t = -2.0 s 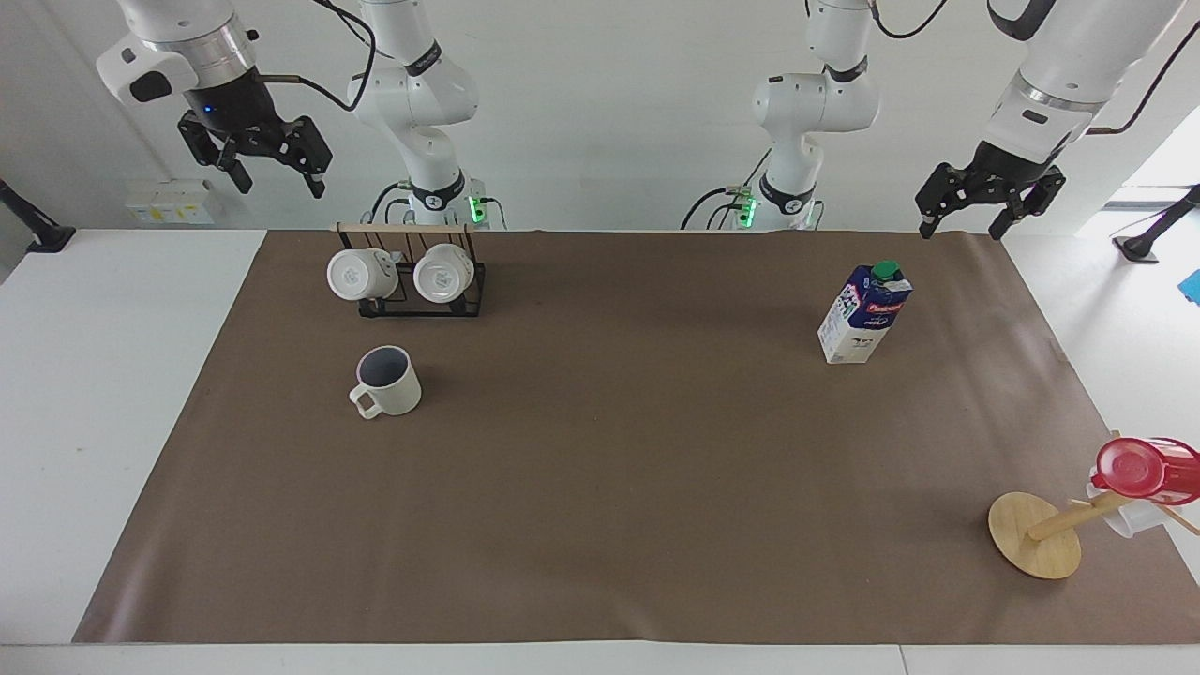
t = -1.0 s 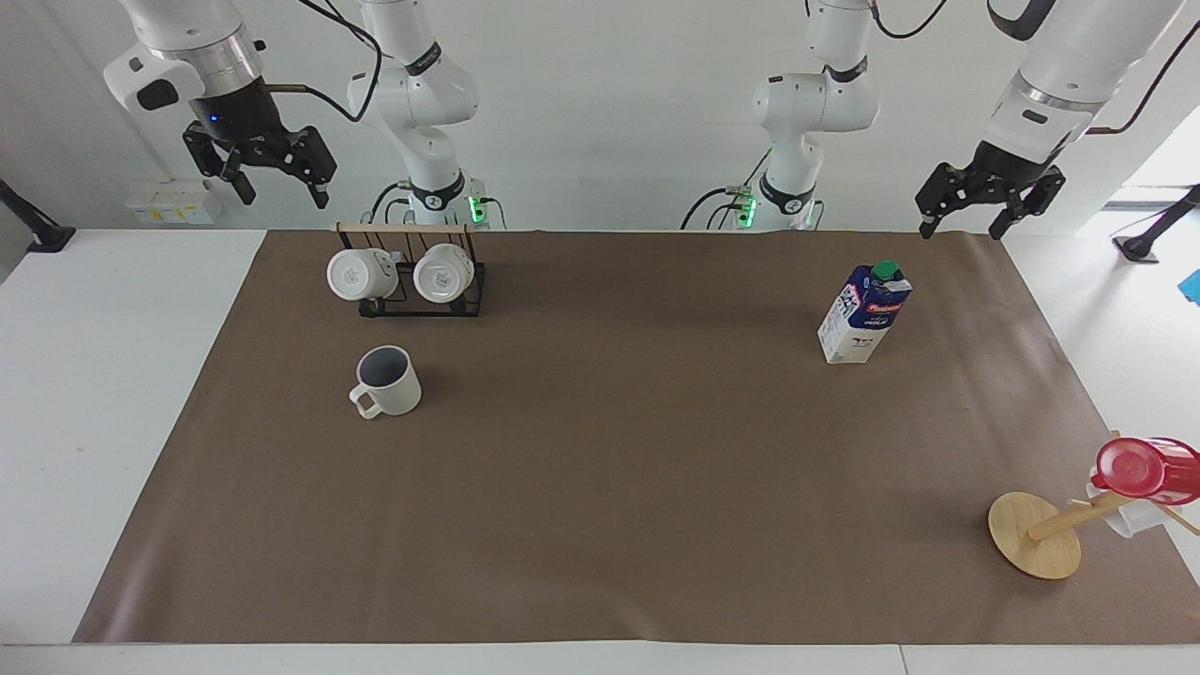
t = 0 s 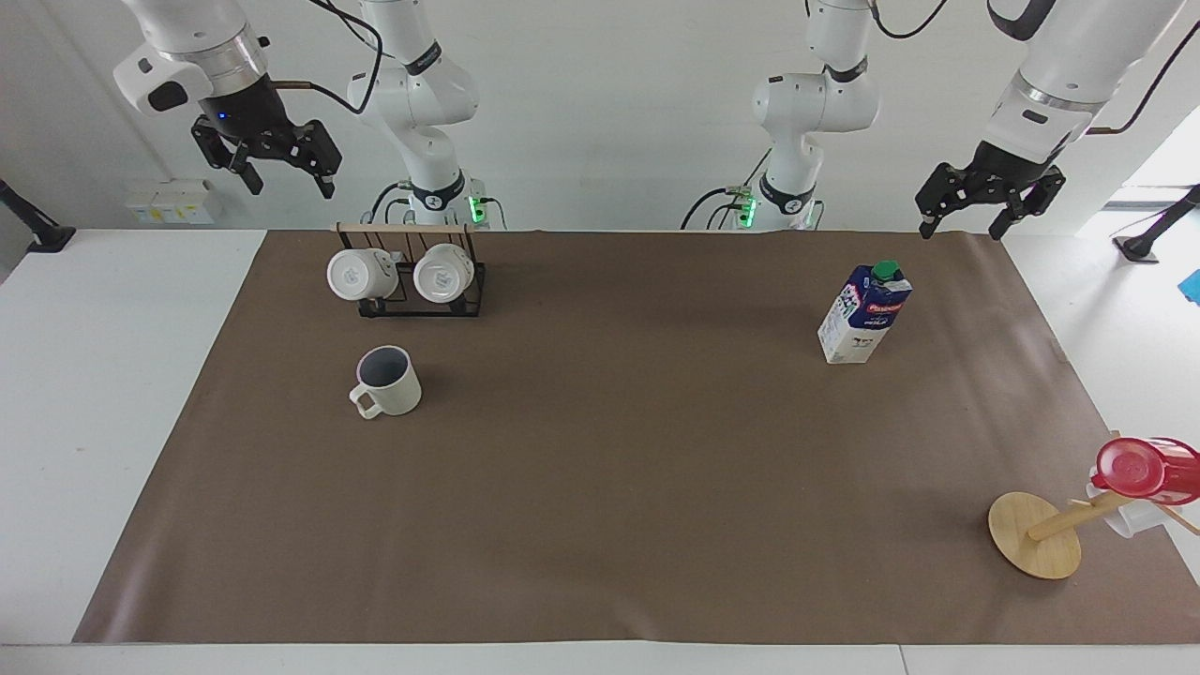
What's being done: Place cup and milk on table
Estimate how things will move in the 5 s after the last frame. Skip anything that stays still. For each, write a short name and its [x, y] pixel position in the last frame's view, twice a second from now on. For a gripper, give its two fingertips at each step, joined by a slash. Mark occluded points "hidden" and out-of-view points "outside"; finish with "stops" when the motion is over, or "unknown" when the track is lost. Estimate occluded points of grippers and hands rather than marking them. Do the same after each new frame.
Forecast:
robot's right gripper: [260, 190]/[327, 194] [261, 184]/[327, 188] [272, 200]/[339, 202] [285, 249]/[351, 251] [318, 300]/[382, 300] [356, 330]/[415, 328] [370, 359]/[425, 358] [383, 367]/[435, 367] [389, 373]/[434, 373] [411, 377]/[414, 377] [411, 380]/[413, 380]

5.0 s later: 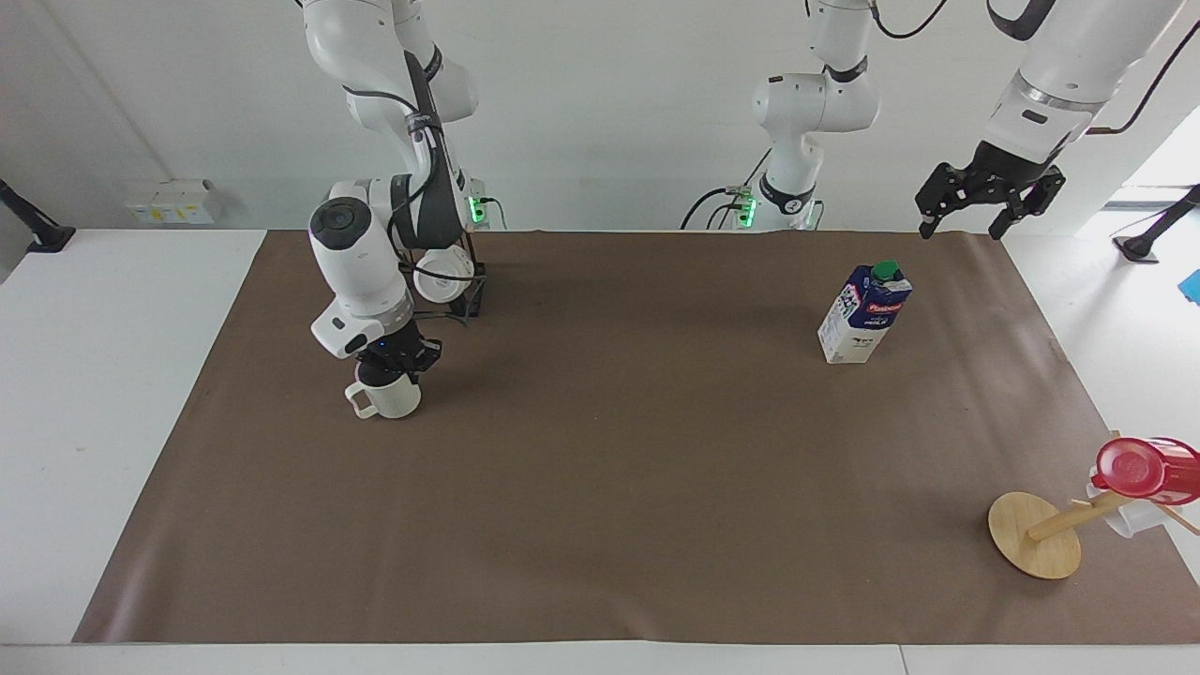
white mug with dark interior: [386, 386] [386, 380] [457, 365] [537, 347] [571, 353] [578, 351] stops
robot's left gripper: [929, 234]/[994, 234] [929, 234]/[994, 234] [929, 234]/[994, 234] [934, 234]/[998, 233] [936, 234]/[1000, 233] [912, 236]/[974, 236] [886, 248]/[944, 249] [870, 267]/[926, 268] [864, 275]/[919, 276] [858, 281]/[912, 283] [855, 287]/[910, 290]
robot's right gripper: [411, 380]/[413, 380] [411, 372]/[414, 372] [484, 352]/[487, 351] [560, 336]/[562, 335] [594, 345]/[596, 344] [604, 344]/[606, 343] [602, 340]/[605, 340] [601, 340]/[603, 340] [602, 342]/[604, 342] [600, 343]/[607, 342] [587, 340]/[632, 333]

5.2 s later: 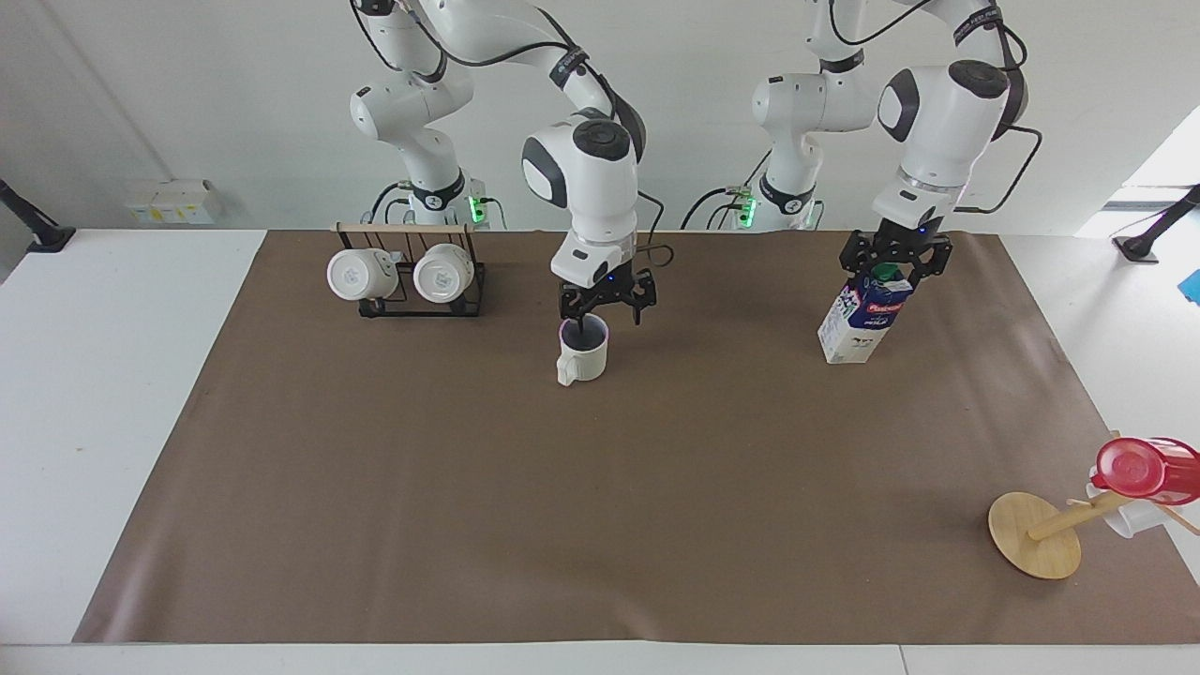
blue and white milk carton: [863, 313] [863, 313] [864, 312] [854, 308] [786, 302] [722, 317] [680, 336] stops
robot's left gripper: [855, 289]/[909, 291] [860, 292]/[901, 294] [865, 293]/[899, 295] [867, 287]/[897, 287] [786, 276]/[816, 275] [716, 293]/[747, 293] [671, 318]/[700, 316] [668, 319]/[703, 317] [661, 316]/[712, 313] [673, 300]/[729, 295] [768, 272]/[832, 268]
robot's right gripper: [582, 332]/[633, 324] [540, 300]/[596, 295] [447, 282]/[507, 281] [351, 277]/[413, 279] [305, 278]/[367, 280] [285, 252]/[351, 255] [245, 203]/[314, 208] [237, 192]/[306, 197] [249, 190]/[317, 194] stops

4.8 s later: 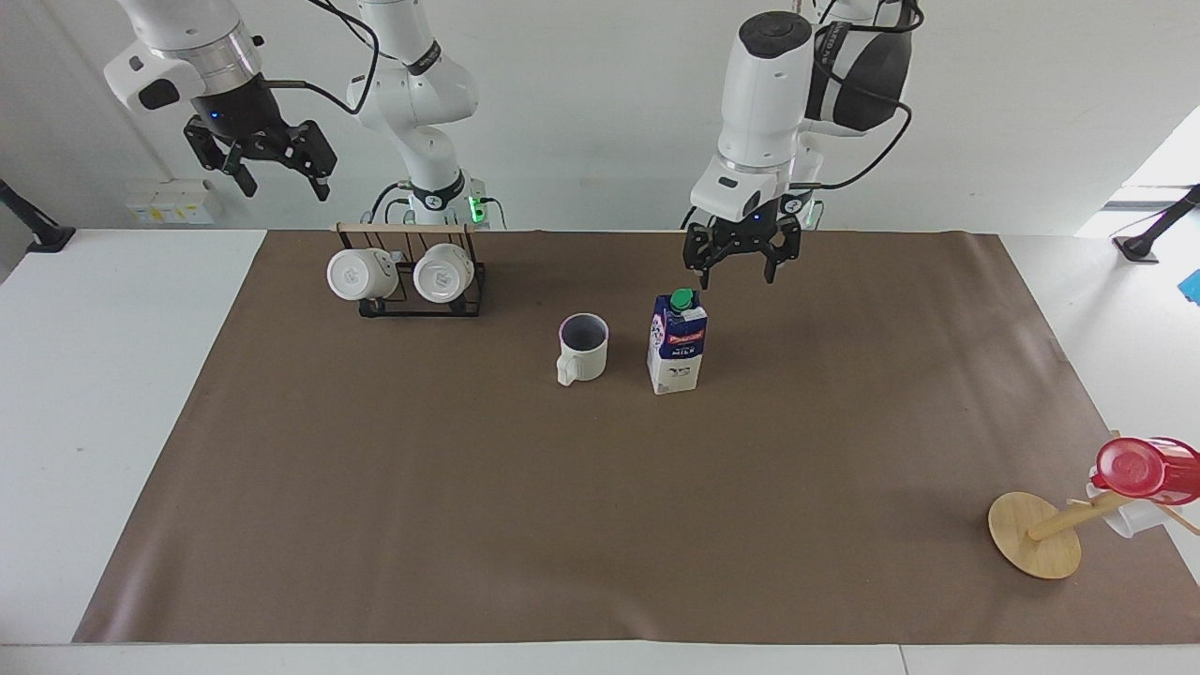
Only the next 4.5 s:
robot's left gripper: [708, 286]/[768, 280] [831, 263]/[896, 260] [885, 241]/[951, 237] [889, 234]/[953, 229] [898, 228]/[963, 225] stops

